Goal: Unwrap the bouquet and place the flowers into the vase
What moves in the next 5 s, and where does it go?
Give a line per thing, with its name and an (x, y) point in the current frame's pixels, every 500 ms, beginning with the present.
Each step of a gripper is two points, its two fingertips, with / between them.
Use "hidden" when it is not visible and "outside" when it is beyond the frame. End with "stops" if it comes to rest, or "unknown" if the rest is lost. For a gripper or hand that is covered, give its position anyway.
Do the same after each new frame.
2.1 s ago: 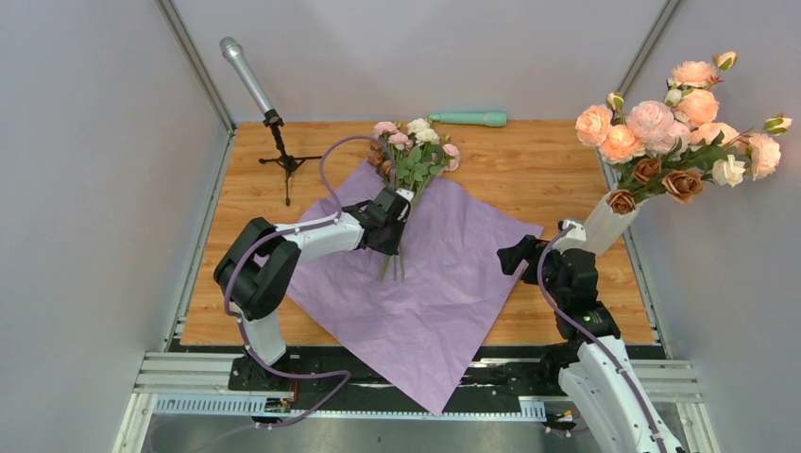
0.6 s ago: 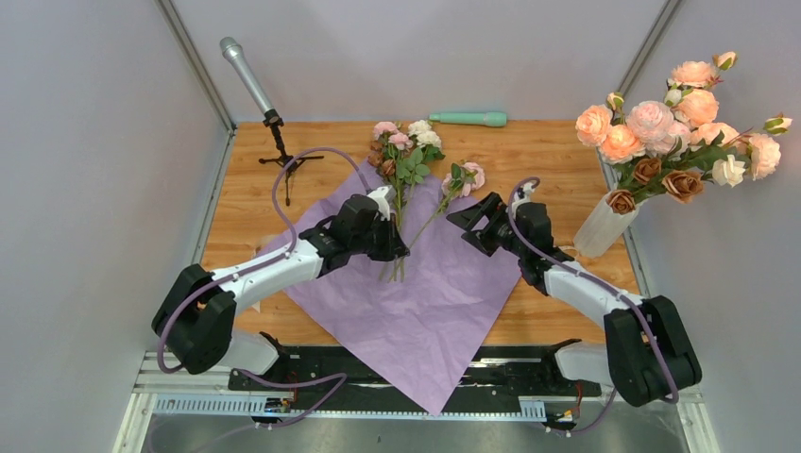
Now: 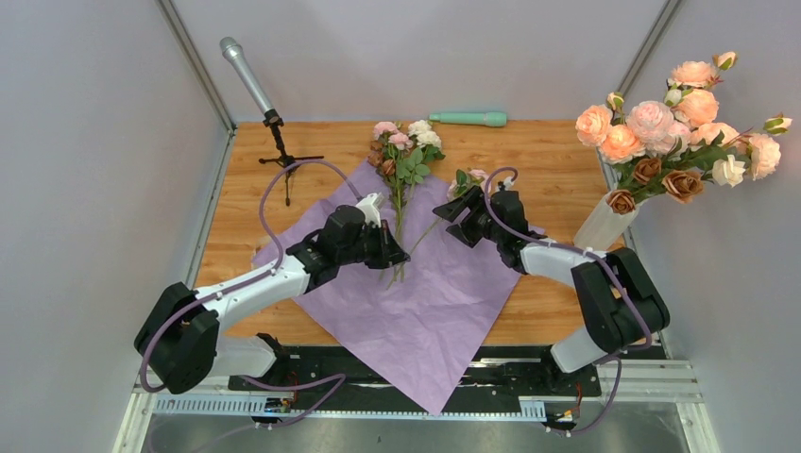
pink rose stem: (441, 215) (443, 212) (447, 205) (456, 177) (528, 113) (608, 76) (643, 71) (654, 79) (654, 84) (644, 98) (650, 104)
robot's left gripper: (409, 257)/(409, 257) (409, 256)/(409, 256) (407, 260)/(407, 260) (388, 249)/(412, 254) (307, 189)/(339, 189) (270, 191)/(308, 193) stops
robot's right gripper: (435, 209)/(447, 226) (433, 207)/(441, 218) (435, 203)/(436, 204) (441, 184)/(442, 185) (505, 143)/(508, 142) (605, 96)/(609, 96) (642, 79)/(647, 79) (655, 84)/(659, 84) (653, 84)/(657, 84) (642, 99)/(646, 99) (653, 108)/(656, 108)

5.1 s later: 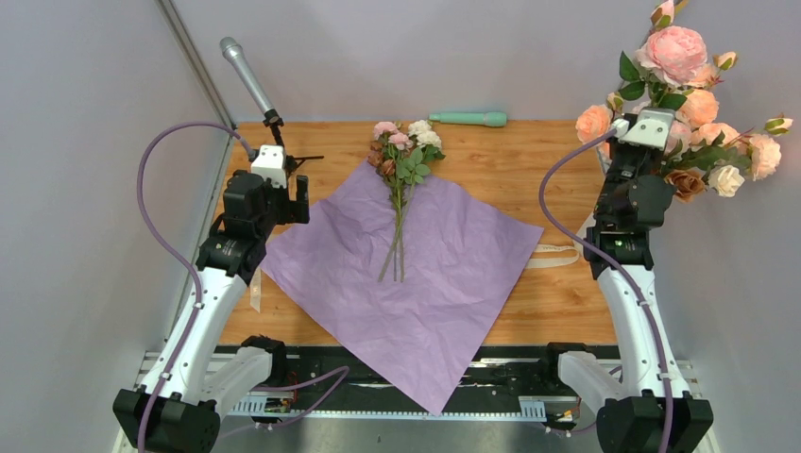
pink rose stem: (651, 105) (656, 112) (645, 125) (638, 126) (647, 129) (645, 134) (643, 139) (639, 143) (632, 147) (626, 149) (625, 150)
robot's right gripper: (653, 110)/(657, 110) (653, 122)/(657, 123) (647, 125)/(660, 128) (641, 112)/(674, 118) (656, 115)/(661, 116) (653, 128)/(657, 129) (649, 142)/(654, 143) (642, 146)/(654, 150) (635, 147)/(666, 156) (617, 148)/(671, 159) (602, 131)/(664, 131)

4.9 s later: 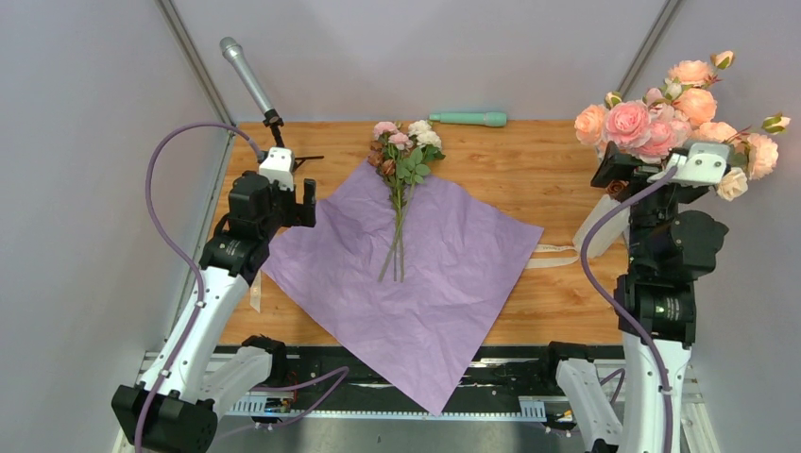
white rose stem: (411, 185) (411, 185) (411, 185) (411, 185) (411, 185) (411, 185) (413, 185) (418, 188) (427, 193) (435, 198) (441, 204)
robot's left gripper: (276, 195)/(314, 201) (292, 199)/(328, 205) (342, 228)/(372, 234) (371, 256)/(391, 261) (383, 267)/(394, 272) (382, 267)/(389, 269) (386, 267)/(387, 267) (392, 269)/(392, 269) (402, 261)/(402, 261) (399, 268)/(399, 268) (397, 275)/(397, 275)
robot's right gripper: (612, 141)/(672, 147) (535, 125)/(584, 105) (446, 167)/(479, 150) (440, 207)/(465, 201) (442, 226)/(467, 221) (444, 230)/(468, 226) (448, 231)/(473, 226) (451, 230)/(477, 226) (445, 224)/(470, 227) (436, 207)/(455, 218) (434, 191)/(450, 203)

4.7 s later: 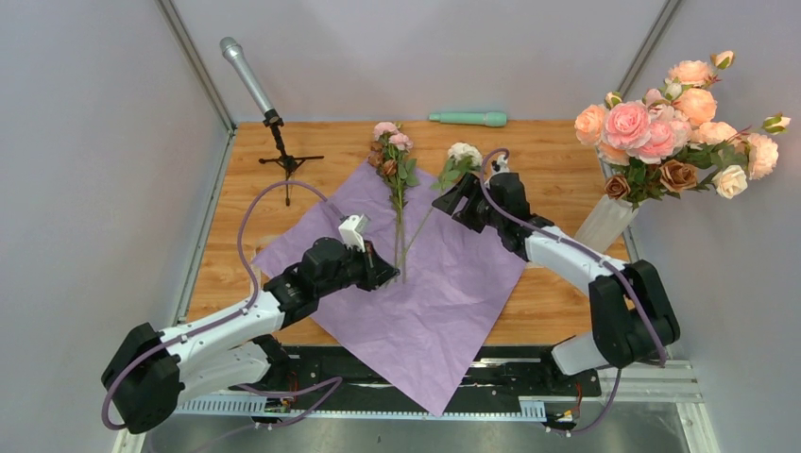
white rose stem: (438, 200) (442, 206) (444, 202) (453, 189) (469, 152) (536, 131) (621, 120) (707, 108) (708, 109) (704, 116) (696, 120)
robot's left gripper: (398, 270)/(398, 270) (397, 277)/(397, 277) (396, 281)/(396, 281) (390, 281)/(403, 285) (374, 254)/(401, 262) (314, 205)/(348, 208) (286, 198)/(324, 204) stops
robot's right gripper: (435, 202)/(453, 214) (433, 194)/(448, 206) (439, 194)/(443, 197) (439, 183)/(441, 184) (445, 157)/(447, 158) (518, 140)/(522, 139) (626, 107)/(632, 107) (690, 90)/(697, 91) (697, 89)/(703, 91) (693, 94)/(699, 96) (685, 100)/(690, 102)

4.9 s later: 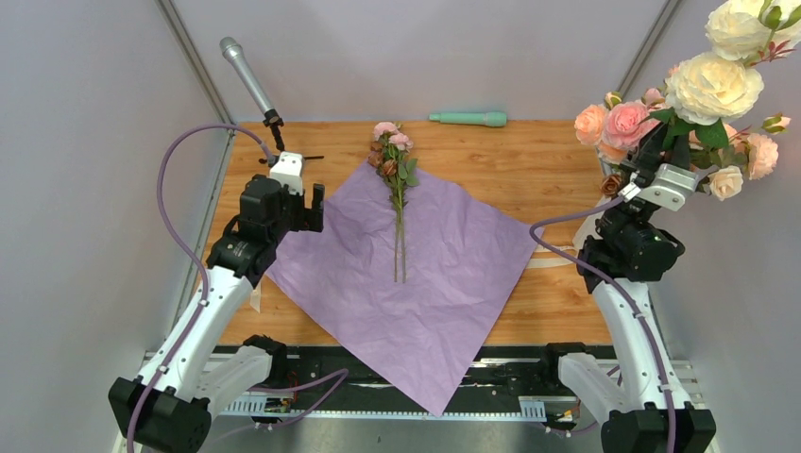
white rose stem: (697, 119) (695, 121) (692, 124) (693, 130) (695, 140) (694, 138) (689, 109) (684, 104) (683, 120) (687, 133) (690, 142)
robot's right gripper: (688, 97)/(693, 99) (681, 109)/(686, 111) (680, 117)/(685, 119) (685, 125)/(689, 127) (682, 133)/(686, 135) (681, 129)/(685, 131) (679, 106)/(684, 107) (675, 113)/(680, 115) (668, 127)/(672, 129) (671, 131)/(675, 133) (673, 143)/(677, 145)

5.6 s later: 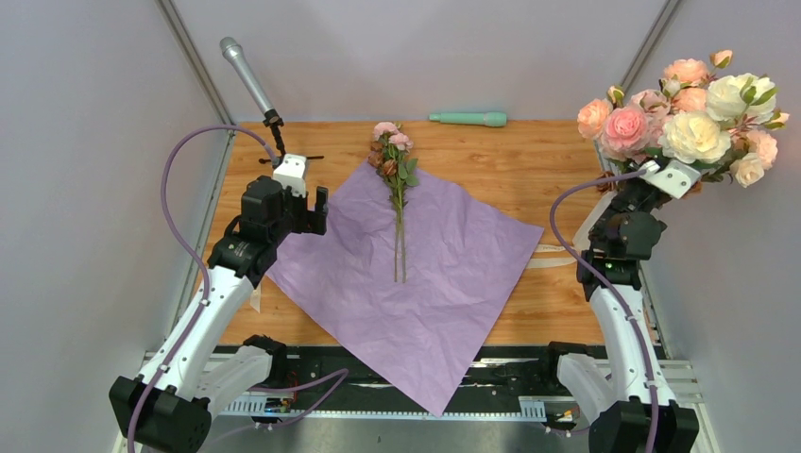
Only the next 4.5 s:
white rose stem: (683, 149) (673, 156) (655, 164) (627, 172) (613, 180) (617, 181) stops
robot's left gripper: (289, 202)/(326, 209) (289, 202)/(326, 209) (289, 202)/(326, 209) (290, 202)/(327, 209) (290, 202)/(327, 209) (297, 203)/(332, 211) (342, 230)/(373, 236) (387, 246)/(412, 251) (404, 236)/(416, 237) (401, 238)/(411, 239)
robot's right gripper: (668, 148)/(674, 151) (651, 153)/(673, 165) (620, 163)/(654, 177) (591, 176)/(627, 188) (565, 188)/(600, 196) (523, 203)/(555, 206) (483, 225)/(512, 222) (479, 224)/(512, 224) (493, 222)/(524, 226) (494, 224)/(525, 229)

